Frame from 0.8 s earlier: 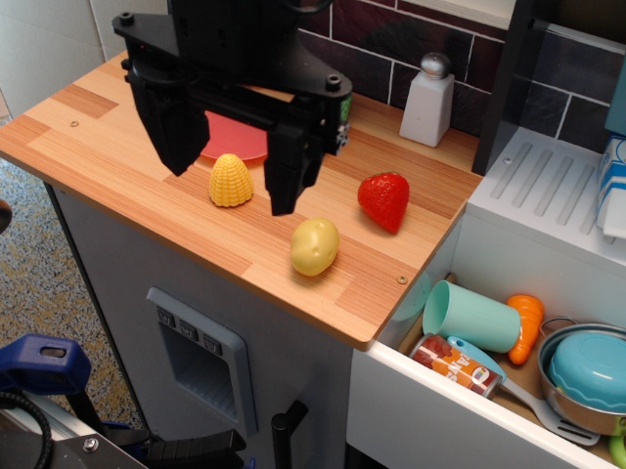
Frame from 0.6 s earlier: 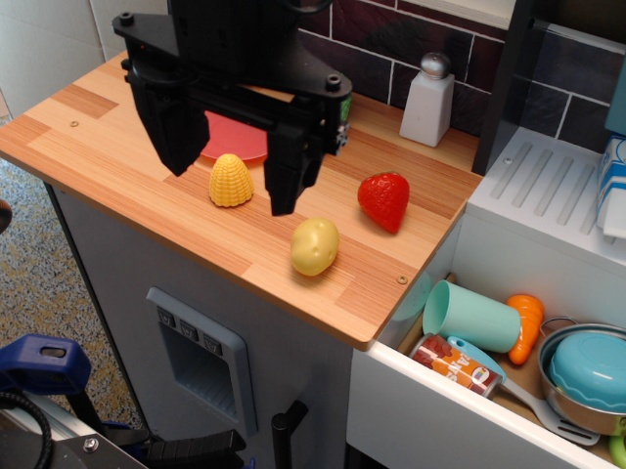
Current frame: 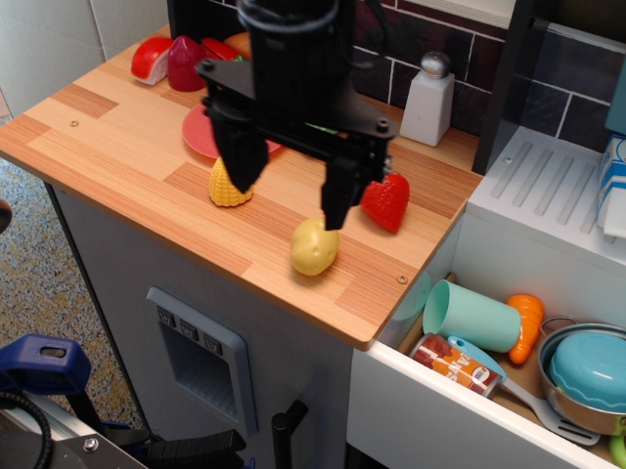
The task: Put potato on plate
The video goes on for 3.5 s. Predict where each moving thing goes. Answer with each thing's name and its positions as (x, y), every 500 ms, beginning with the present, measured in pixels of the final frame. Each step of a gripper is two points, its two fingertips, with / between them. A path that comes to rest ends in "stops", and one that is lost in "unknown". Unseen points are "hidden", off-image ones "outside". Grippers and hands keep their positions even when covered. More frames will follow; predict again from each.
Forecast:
yellow toy potato: (314, 246) (316, 247) (327, 249) (330, 247) (319, 249) (287, 208) (246, 123) (204, 86)
black robot gripper: (243, 192)/(333, 230) (276, 203)/(354, 233) (284, 217)/(357, 243) (286, 232)/(356, 257) (282, 252)/(347, 274) (257, 215)/(312, 238) (224, 131)/(265, 156) (190, 91)/(220, 117)

